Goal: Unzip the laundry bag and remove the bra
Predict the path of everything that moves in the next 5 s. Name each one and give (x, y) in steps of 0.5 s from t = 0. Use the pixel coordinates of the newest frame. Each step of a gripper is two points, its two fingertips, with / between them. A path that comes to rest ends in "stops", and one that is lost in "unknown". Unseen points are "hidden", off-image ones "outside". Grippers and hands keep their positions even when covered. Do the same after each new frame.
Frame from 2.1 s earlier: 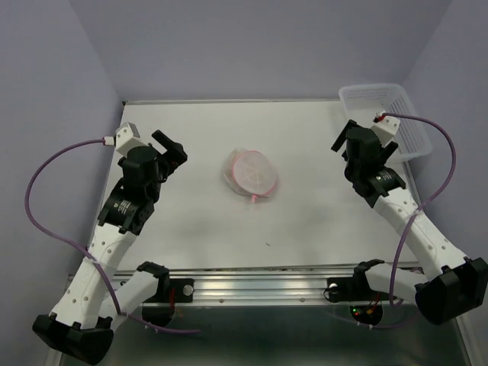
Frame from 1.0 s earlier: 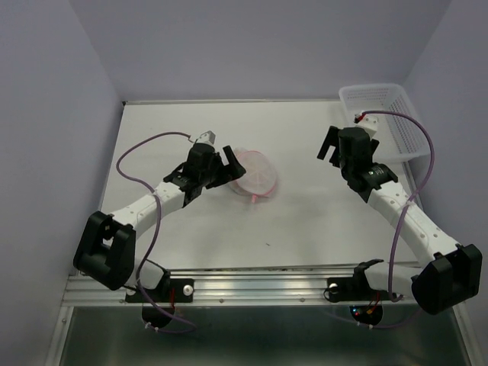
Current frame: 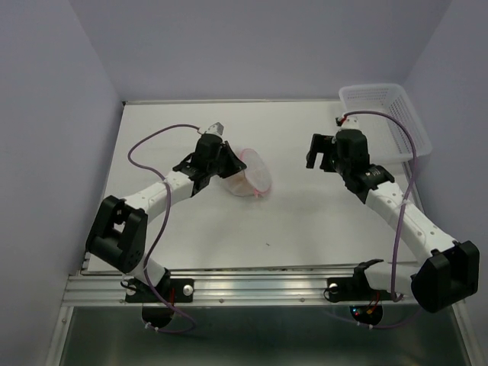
white mesh laundry bag with pink trim: (246, 173) (242, 173) (240, 176) (239, 176) (239, 177) (239, 179) stops
beige bra: (244, 177) (239, 178) (239, 181) (238, 182) (238, 183) (237, 185) stops
robot's right gripper: (307, 155)/(333, 157) (276, 185)/(298, 176) (261, 195)/(283, 186) (257, 188)/(271, 182) (251, 185)/(263, 181) (257, 182)/(269, 180) (259, 183)/(273, 181) (267, 189)/(276, 187) (257, 189)/(264, 187) (261, 185)/(262, 185) (264, 186)/(264, 186)

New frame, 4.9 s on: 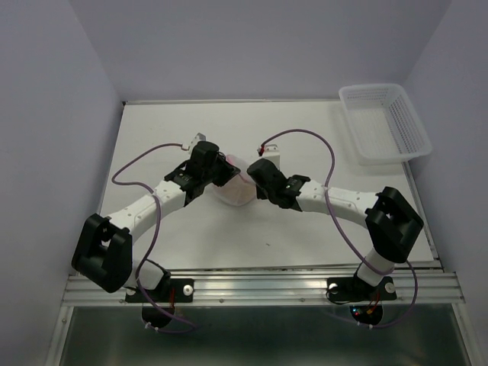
robot's right gripper: (262, 186)/(262, 186) (274, 188)/(274, 188) (257, 187)/(260, 186) (253, 194)/(259, 191) (256, 185)/(260, 183) (258, 185)/(258, 185) (252, 187)/(255, 186) (252, 185)/(255, 184) (254, 182)/(259, 180) (252, 179)/(258, 177) (255, 178)/(259, 177)

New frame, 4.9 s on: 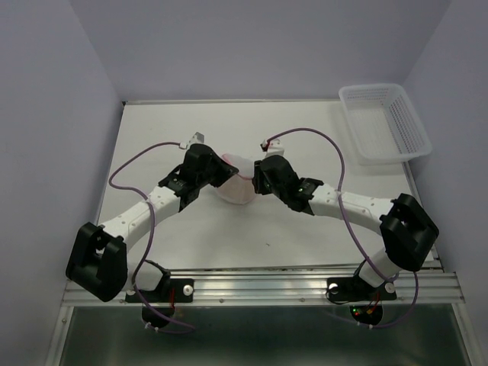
white mesh laundry bag with pink trim: (236, 178) (236, 178) (242, 178) (241, 176) (244, 175) (246, 175) (246, 177) (246, 177) (246, 176) (248, 178) (257, 186)
beige bra: (234, 186) (236, 187) (240, 187) (239, 184) (241, 182) (244, 181) (246, 183) (246, 184) (246, 184) (249, 186) (257, 193)
robot's left gripper: (237, 170)/(237, 170) (236, 170)/(236, 170) (232, 172)/(232, 172) (223, 167)/(223, 167) (220, 169)/(228, 167) (219, 160)/(241, 161) (233, 175)/(254, 174) (233, 181)/(254, 192) (239, 177)/(255, 192) (240, 176)/(252, 187) (246, 180)/(246, 180)
robot's right gripper: (253, 179)/(259, 178) (257, 178)/(257, 178) (265, 175)/(265, 175) (273, 176)/(274, 176) (274, 178)/(274, 178) (268, 181)/(268, 181) (255, 181)/(255, 181) (254, 183)/(254, 183) (252, 181)/(252, 181) (250, 180)/(250, 180) (261, 170)/(261, 170)

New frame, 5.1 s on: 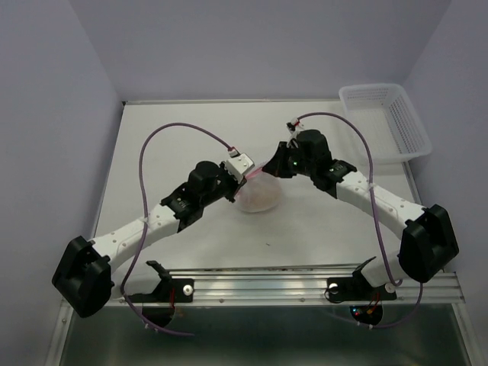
white mesh laundry bag with pink trim: (258, 187) (261, 194) (271, 181) (269, 185) (270, 185) (269, 186) (272, 187) (269, 194) (281, 189) (286, 179) (285, 186)
beige bra: (258, 194) (261, 202) (270, 188) (269, 191) (270, 192) (269, 192) (272, 194) (268, 201) (281, 197) (286, 188) (285, 194)
robot's left gripper: (246, 180)/(246, 180) (244, 183)/(244, 183) (236, 158)/(250, 167) (245, 156)/(262, 176) (257, 162)/(269, 185) (269, 159)/(276, 179) (275, 170)/(275, 170) (266, 177)/(266, 177) (267, 175)/(268, 176) (261, 149)/(275, 170) (271, 152)/(280, 178)
robot's right gripper: (264, 167)/(264, 167) (281, 165)/(281, 165) (291, 157)/(291, 157) (279, 169)/(279, 169) (276, 172)/(276, 172) (274, 173)/(274, 173) (286, 166)/(286, 166) (297, 165)/(297, 165) (305, 158)/(305, 158) (299, 160)/(299, 160) (294, 166)/(294, 166)

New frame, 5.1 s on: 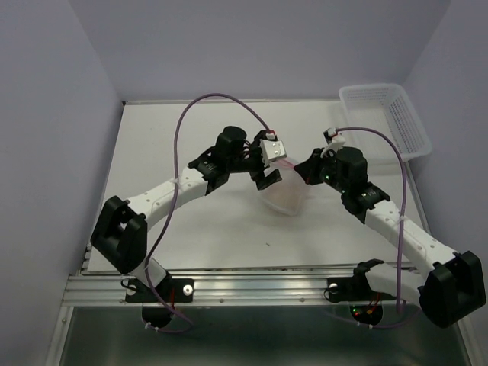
white mesh laundry bag with pink trim: (284, 188) (282, 186) (284, 188) (284, 186) (279, 184) (278, 192) (284, 195) (285, 195) (285, 198) (285, 199) (285, 203)
beige bra: (284, 195) (282, 193) (284, 195) (284, 193) (277, 191) (273, 200) stops
robot's left gripper: (274, 153)/(282, 178) (284, 165)/(285, 170) (283, 172)/(283, 172) (276, 175)/(276, 175) (272, 158)/(272, 158) (254, 176)/(266, 198) (238, 156)/(261, 164) (257, 167)/(266, 170) (265, 175)/(265, 175) (267, 171)/(267, 171) (270, 174)/(270, 174)
robot's right gripper: (293, 167)/(293, 167) (291, 169)/(291, 169) (304, 169)/(304, 169) (310, 168)/(310, 168) (305, 155)/(305, 155) (290, 198)/(294, 197) (290, 183)/(312, 178) (292, 176)/(316, 178) (275, 179)/(296, 180) (269, 179)/(281, 181) (266, 191)/(284, 194)

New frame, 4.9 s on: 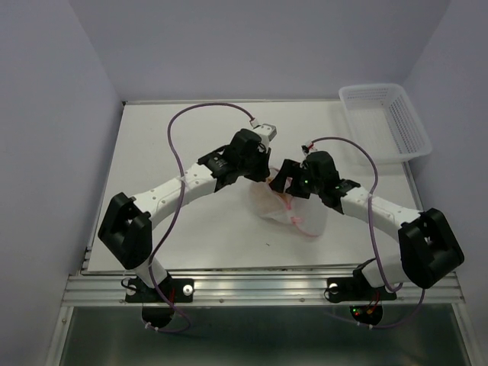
white mesh laundry bag with pink trim: (286, 201) (280, 210) (279, 206) (276, 206) (273, 186) (266, 181) (266, 181) (263, 182) (262, 184) (263, 184) (262, 173)
beige bra: (273, 197) (266, 197) (266, 193) (267, 181) (302, 136) (387, 86) (382, 140) stops
robot's left gripper: (269, 173)/(269, 173) (273, 177)/(273, 177) (267, 173)/(267, 173) (259, 174)/(259, 174) (239, 174)/(239, 174) (234, 164)/(234, 164) (235, 164)/(235, 164) (232, 166)/(232, 166) (229, 177)/(229, 177) (231, 177)/(231, 177) (235, 176)/(235, 176)
robot's right gripper: (267, 187)/(284, 191) (266, 200)/(275, 201) (273, 190)/(273, 190) (275, 186)/(275, 186) (314, 131)/(314, 131) (393, 82)/(393, 82) (378, 101)/(403, 111) (310, 150)/(331, 154) (285, 205)/(303, 210) (295, 206)/(298, 207) (302, 178)/(302, 178)

